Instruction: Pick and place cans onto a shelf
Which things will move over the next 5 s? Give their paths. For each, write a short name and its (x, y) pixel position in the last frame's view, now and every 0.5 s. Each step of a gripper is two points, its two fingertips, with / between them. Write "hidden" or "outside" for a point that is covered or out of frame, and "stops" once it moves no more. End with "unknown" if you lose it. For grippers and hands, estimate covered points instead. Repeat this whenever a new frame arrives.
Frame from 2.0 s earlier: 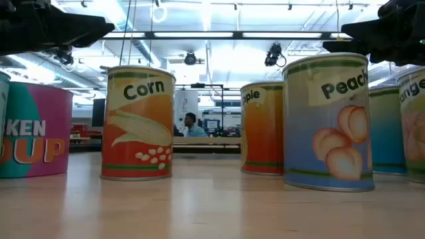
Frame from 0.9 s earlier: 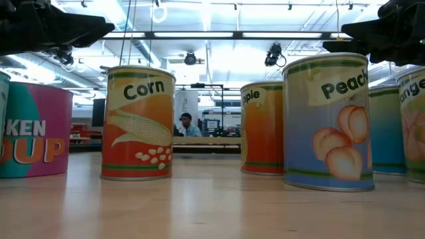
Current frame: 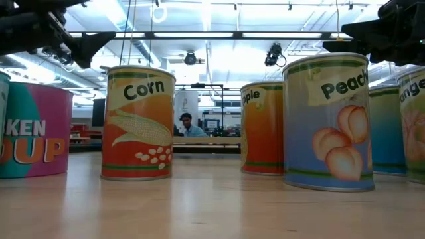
robot's left gripper: (115, 34)/outside (116, 37)/outside (117, 43)/(105, 6) (122, 40)/(102, 2) (143, 35)/outside (161, 34)/(154, 3) (163, 58)/(159, 31) (113, 52)/(99, 11) (109, 85)/(97, 57) (126, 106)/(114, 98) (137, 121)/(142, 114)
robot's right gripper: (339, 30)/(322, 45) (340, 22)/(323, 38) (338, 7)/(325, 32) (336, 9)/(322, 36) (331, 7)/(316, 31) (312, 24)/(302, 41) (312, 24)/(301, 41) (313, 27)/(300, 38) (312, 22)/(299, 32) stops

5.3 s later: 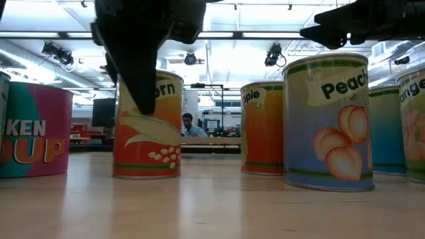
orange corn can: (148, 124) (209, 79) (239, 94) (244, 105) (249, 116) hidden hidden hidden hidden hidden hidden
robot's left gripper: (144, 122)/(150, 116) (204, 81)/(213, 73) (233, 94)/(241, 90) (250, 111)/(252, 107) (251, 115)/(250, 114) (259, 102)/(257, 111) (252, 85)/(250, 94) (253, 99)/(253, 112) (250, 97)/(254, 111) (263, 95)/(268, 108) (262, 91)/(267, 105)
robot's right gripper: (312, 20)/(299, 32) (312, 20)/(299, 33) (307, 26)/(298, 36) (307, 29)/(299, 38) stops

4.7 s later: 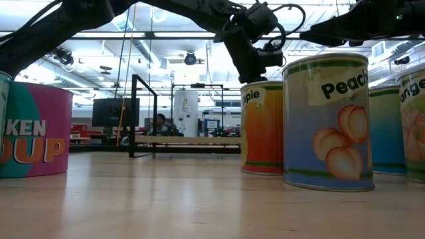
robot's left gripper: (262, 93)/(268, 107) (265, 81)/(274, 92) (262, 92)/(275, 95) (256, 101)/(266, 110) (248, 97)/(258, 109) (246, 75)/(254, 84) (240, 63)/(246, 64) (228, 53)/(229, 53) (215, 42)/(211, 47) (194, 71)/(185, 83) (171, 71)/(166, 77)
robot's right gripper: (309, 30)/(299, 36) (308, 27)/(299, 33) (306, 30)/(299, 35) (306, 30)/(299, 35) (306, 30)/(299, 35) (312, 32)/(297, 37) (294, 40)/(281, 47) (282, 39)/(273, 50) (284, 34)/(278, 46) (287, 41)/(283, 51) (277, 40)/(269, 56)

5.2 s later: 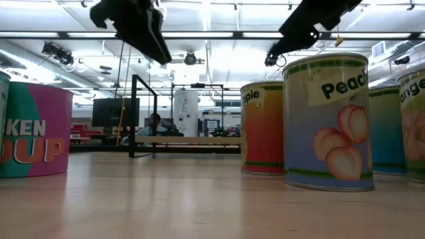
blue and green can: (388, 130) (388, 130) (388, 130) (388, 130) (375, 130) (353, 129) stops
white mixed vegetables can: (1, 125) (1, 125) (1, 125) (1, 125) (1, 125) (1, 125) (1, 125) (1, 125) (4, 126) (39, 126) (103, 127)
robot's left gripper: (170, 60)/(165, 62) (165, 45)/(159, 38) (161, 53)/(157, 45) (161, 55)/(156, 46) (161, 55)/(157, 46) (161, 54)/(157, 46) (112, 32)/(99, 14) outside outside outside (67, 134)/(54, 119)
robot's right gripper: (279, 32)/(271, 52) (303, 57)/(293, 69) (351, 84)/(336, 93) (421, 86)/(387, 87) (410, 107)/(377, 112) (386, 103)/(355, 111) (359, 70)/(336, 75) (361, 67)/(335, 67) (356, 70)/(330, 70) (352, 69)/(326, 70) (349, 65)/(322, 68)

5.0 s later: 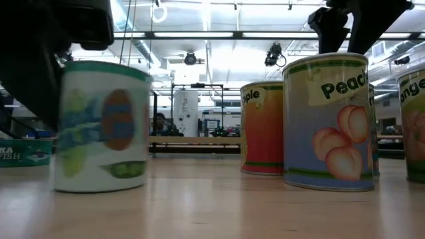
white mixed vegetables can: (103, 127) (141, 128) (145, 129) (197, 130) (203, 130) (203, 130) (201, 128) (220, 61) (247, 53) (263, 90) hidden
green and pink chicken soup can: hidden (117, 133) (123, 133) (158, 133) stops
robot's left gripper: (67, 134)/(54, 119) (101, 125)/(94, 110) (109, 139)/(99, 128) (158, 139)/(155, 130) (162, 129)/(158, 118) (149, 111)/(138, 96) (139, 123)/(129, 111) (134, 125)/(122, 111) (136, 124)/(124, 111) (140, 123)/(130, 111) (139, 123)/(129, 111)
robot's right gripper: (349, 65)/(322, 68) (336, 39)/(312, 50) outside/(271, 9) outside/(239, 24) (207, 6)/(187, 42) (190, 68)/(183, 80) (205, 106)/(194, 110) (215, 20)/(200, 41) (261, 32)/(255, 36) (257, 104)/(259, 102) (266, 115)/(269, 111)

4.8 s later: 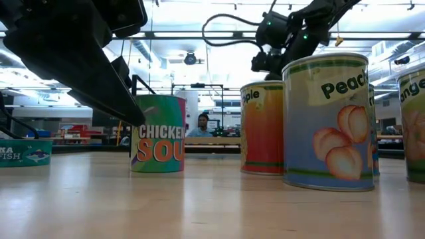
robot's left gripper: (139, 123)/(129, 111) (139, 123)/(129, 111) (146, 122)/(138, 110) (145, 124)/(136, 112) (143, 123)/(134, 111) (143, 123)/(133, 110) (105, 27)/outside outside (149, 7)/outside (127, 60)/(111, 43) (125, 76)/(109, 61)
robot's right gripper: (260, 117)/(263, 114) (270, 107)/(275, 101) (246, 96)/(253, 91) (246, 111)/(250, 100) (263, 112)/(265, 100) (251, 87)/(255, 79) (234, 41)/(235, 48) (254, 34)/(248, 43) (269, 32)/(256, 46) (291, 20)/(272, 35) (316, 41)/(289, 52)

